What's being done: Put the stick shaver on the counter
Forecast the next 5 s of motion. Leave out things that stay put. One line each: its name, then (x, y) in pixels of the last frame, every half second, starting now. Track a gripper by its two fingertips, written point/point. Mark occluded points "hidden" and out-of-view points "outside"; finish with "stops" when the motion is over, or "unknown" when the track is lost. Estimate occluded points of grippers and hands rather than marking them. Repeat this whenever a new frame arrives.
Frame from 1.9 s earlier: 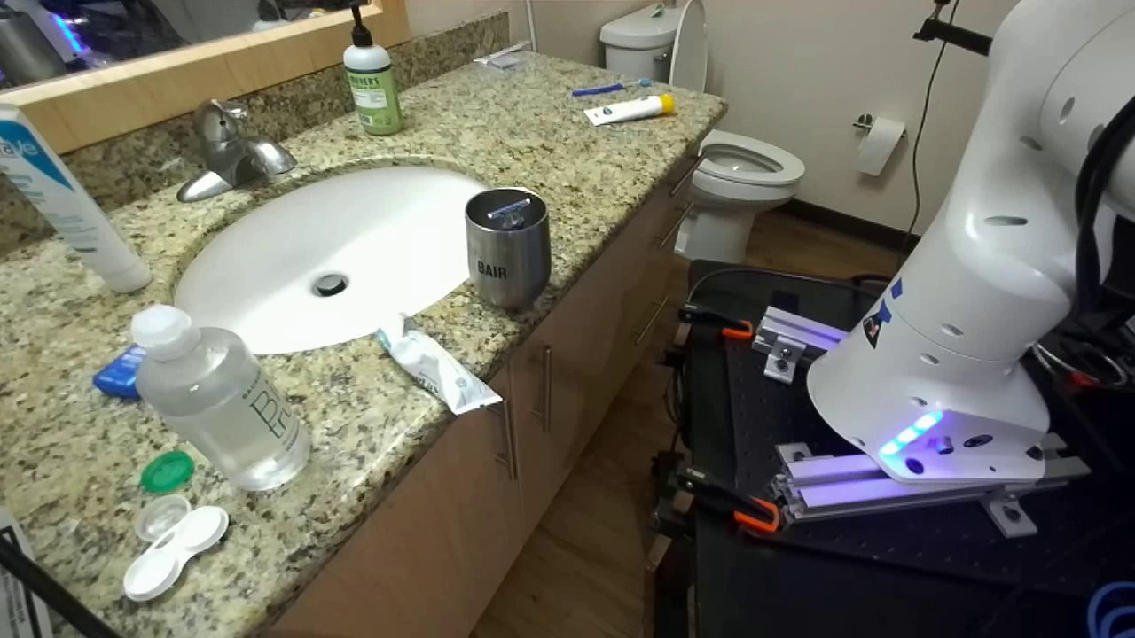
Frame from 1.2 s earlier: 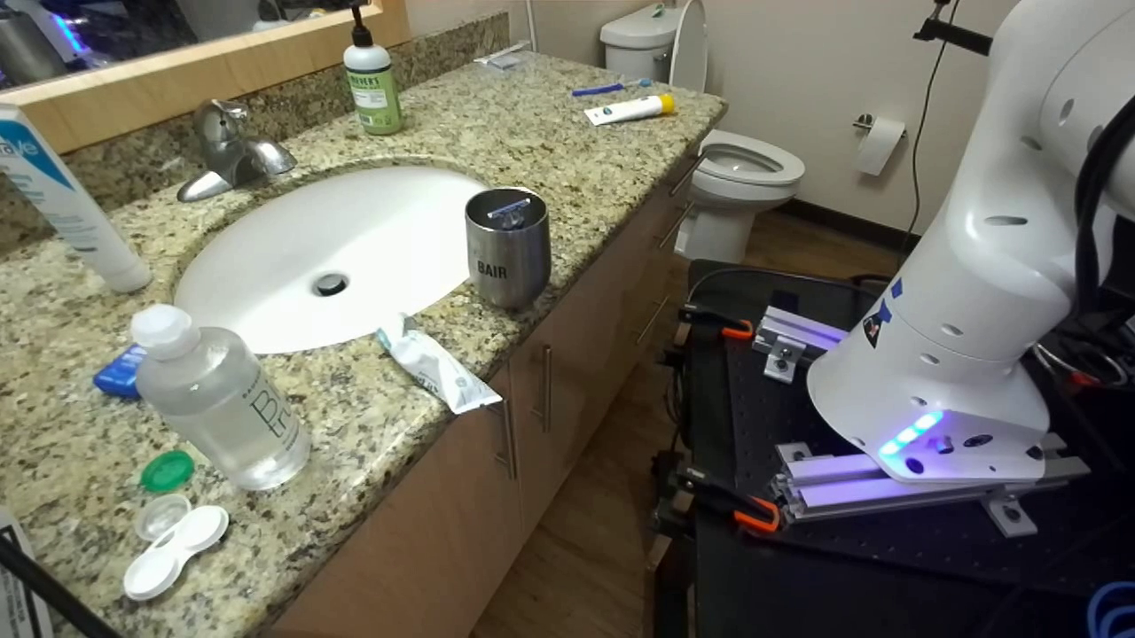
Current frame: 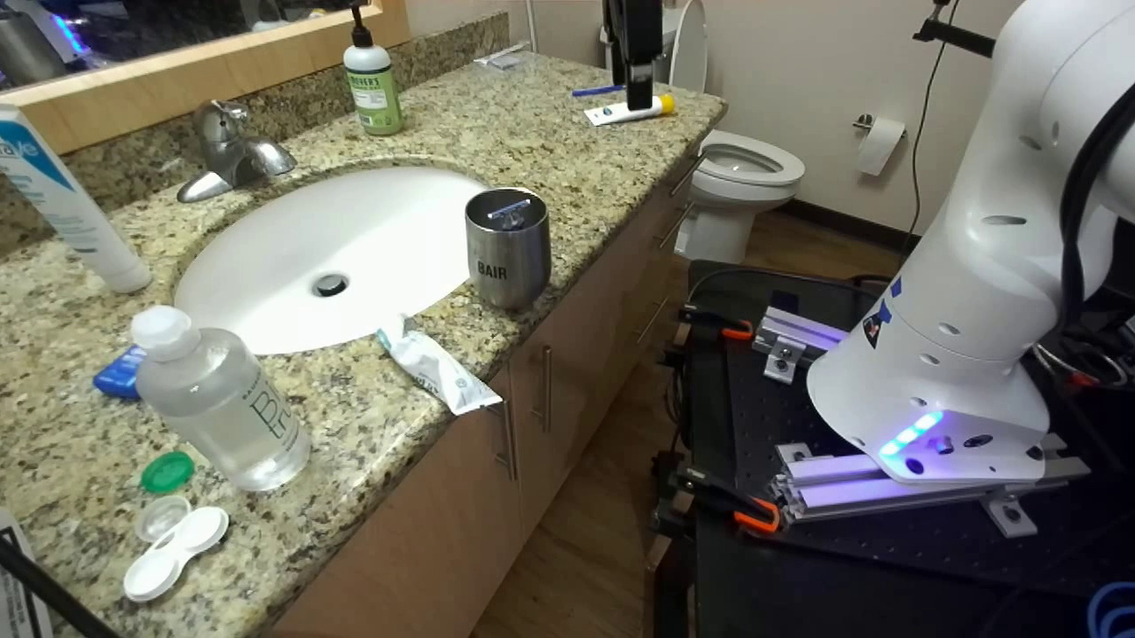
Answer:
gripper: (620, 81)/(637, 106) (636, 92)/(673, 122) (608, 125)/(665, 157) (551, 186)/(621, 225) (514, 183)/(575, 228) (501, 177)/(558, 221) (485, 168)/(536, 212) (499, 157)/(542, 197) (512, 183)/(552, 221) (511, 184)/(551, 222) (514, 207)/(555, 242)

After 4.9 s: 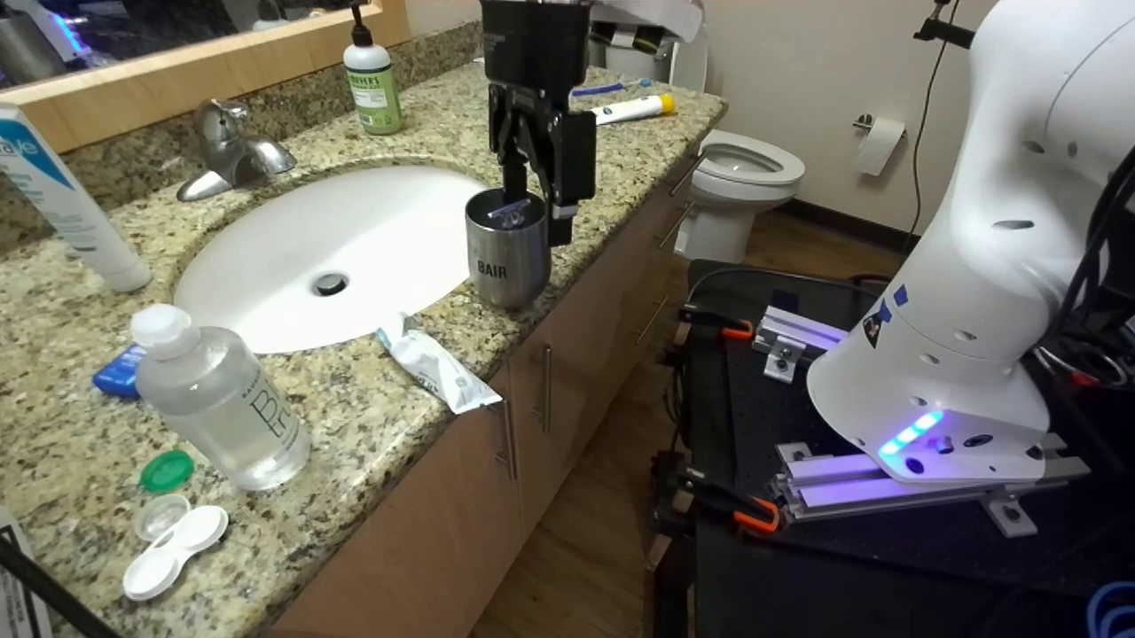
blue stick shaver: (505, 234) (505, 237) (504, 238) (491, 218) (494, 187) hidden hidden hidden hidden (90, 41) (31, 144)
gripper: (514, 205)/(556, 241) (516, 216)/(542, 240) (510, 226)/(516, 231) (487, 196)/(493, 203) (492, 176)/(500, 183) outside outside outside outside outside outside

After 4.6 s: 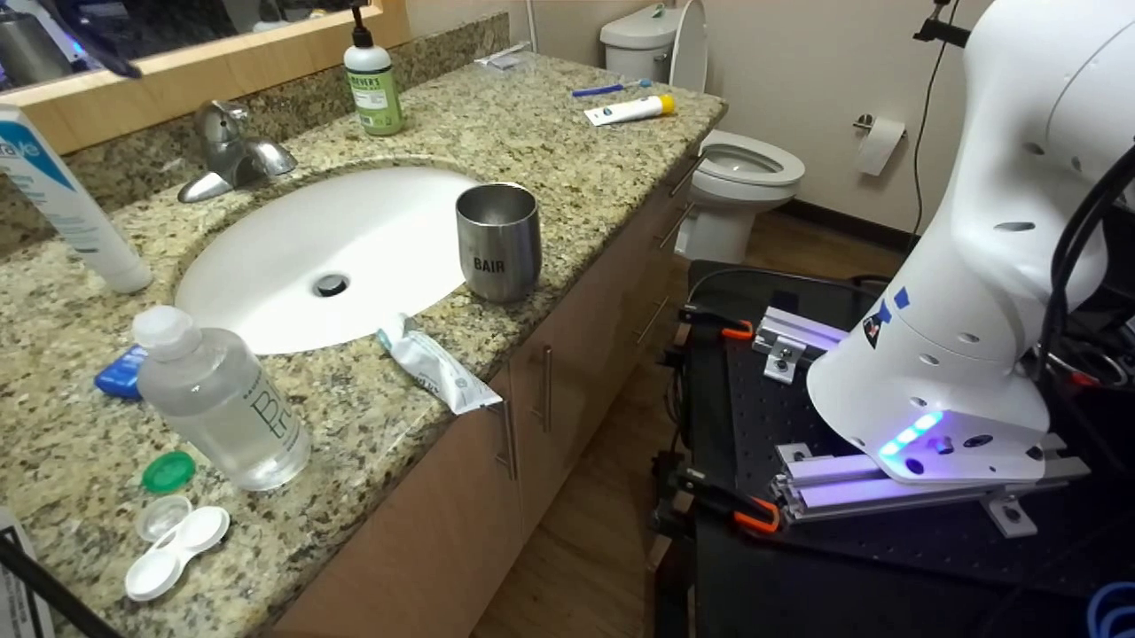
blue stick shaver: (90, 41) (21, 161) (16, 163) hidden hidden hidden hidden (34, 252) (76, 278) (105, 304) (83, 326)
gripper: outside outside outside outside outside outside outside outside (2, 230)/outside (79, 296)/(71, 305) (48, 308)/(43, 318)

